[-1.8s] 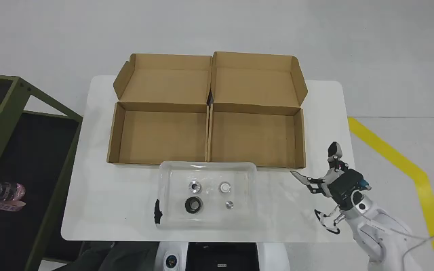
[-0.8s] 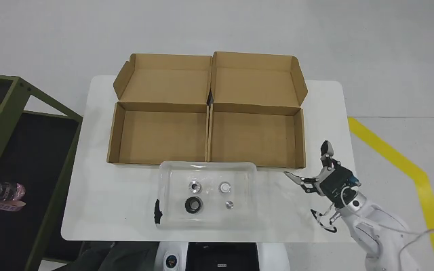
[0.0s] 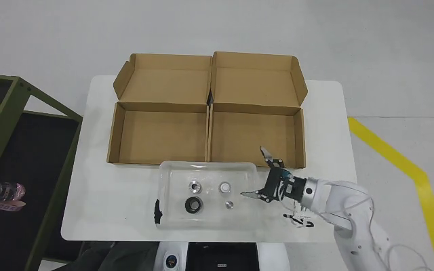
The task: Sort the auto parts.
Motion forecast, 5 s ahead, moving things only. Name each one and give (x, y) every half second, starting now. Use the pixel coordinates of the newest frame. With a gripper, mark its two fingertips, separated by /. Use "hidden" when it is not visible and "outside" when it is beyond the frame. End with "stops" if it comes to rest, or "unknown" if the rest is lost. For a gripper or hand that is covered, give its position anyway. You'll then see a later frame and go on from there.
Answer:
small white bottle: (225, 188) (225, 188) (225, 188) (225, 188) (223, 189) (219, 183) (217, 172) (226, 153) (234, 136) (237, 125) (232, 123)
robot's right gripper: (241, 196)/(257, 150) (226, 212)/(234, 163) (221, 221)/(224, 172) (218, 214)/(222, 173) (216, 197)/(218, 184) (208, 195)/(209, 181) (209, 179)/(211, 163) (219, 160)/(223, 144) (228, 142)/(233, 128) (232, 127)/(237, 115) (226, 125)/(231, 115)

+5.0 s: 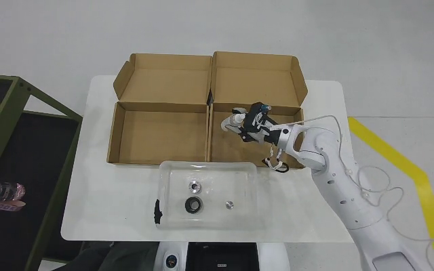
robot's right gripper: (226, 125)/(231, 115) (224, 126)/(229, 116) (220, 130)/(231, 111) (218, 144)/(236, 105) (221, 172)/(234, 126) (223, 198)/(232, 150) (226, 216)/(230, 167) (229, 222)/(229, 174) (228, 224)/(226, 179) (228, 219)/(225, 186) (227, 213)/(226, 194)

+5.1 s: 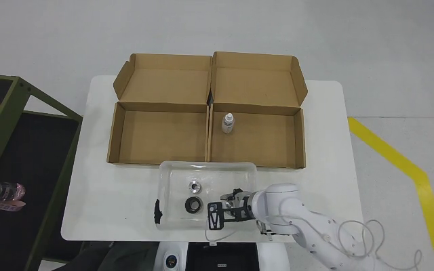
small silver metal fitting: (229, 205) (222, 202) (216, 192) (216, 173) (224, 154) (232, 143) (237, 136) hidden hidden hidden hidden
robot's right gripper: (227, 211)/(226, 197) (223, 208)/(223, 200) (212, 198)/(212, 189) (210, 178)/(211, 169) (219, 159)/(221, 150) (225, 147)/(228, 138) (234, 138)/(237, 131) (239, 135)/(242, 128) (241, 135)/(244, 129) (240, 137)/(242, 131) (237, 137)/(244, 119)

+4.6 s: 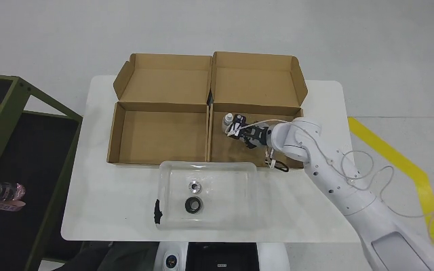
hollow silver metal cylinder: (195, 187) (195, 187) (195, 187) (195, 187) (195, 187) (195, 187) (195, 187) hidden hidden hidden (186, 173)
robot's right gripper: (239, 138)/(242, 129) (237, 137)/(244, 119) (229, 154)/(236, 133) (211, 183)/(214, 159) (200, 195)/(201, 173) (200, 195)/(201, 173) (197, 196)/(198, 175) (193, 197)/(194, 176) (192, 192)/(192, 181) (186, 191)/(186, 179) (182, 185)/(183, 172)

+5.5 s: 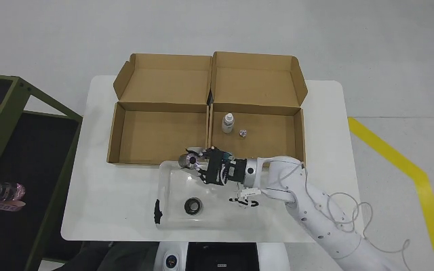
hollow silver metal cylinder: (189, 161) (196, 143) (198, 127) (193, 127) (192, 126) (191, 126) (191, 127) (191, 127) (191, 127) hidden (191, 127)
robot's right gripper: (183, 167)/(186, 153) (189, 149)/(193, 135) (191, 132)/(196, 120) (186, 131)/(190, 120) (184, 130)/(187, 119) (184, 130)/(187, 120) (187, 130)/(190, 120) (186, 133)/(189, 120) (176, 132)/(179, 114) (166, 150)/(169, 128) (169, 182)/(170, 158)

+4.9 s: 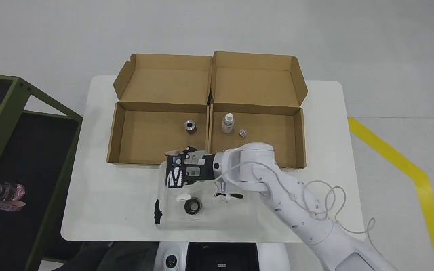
black ring bearing: (193, 206) (193, 206) (193, 206) (193, 206) (193, 206) (191, 206) (188, 203) (184, 197) (181, 188) (180, 175) (180, 159)
robot's right gripper: (169, 177)/(170, 153) (178, 198)/(178, 174) (186, 212)/(185, 187) (191, 221)/(190, 191) (192, 220)/(191, 191) (190, 219)/(188, 191) (186, 215)/(184, 195) (181, 211)/(180, 190) (179, 200)/(179, 178) (177, 187)/(178, 165) (176, 171)/(178, 148)

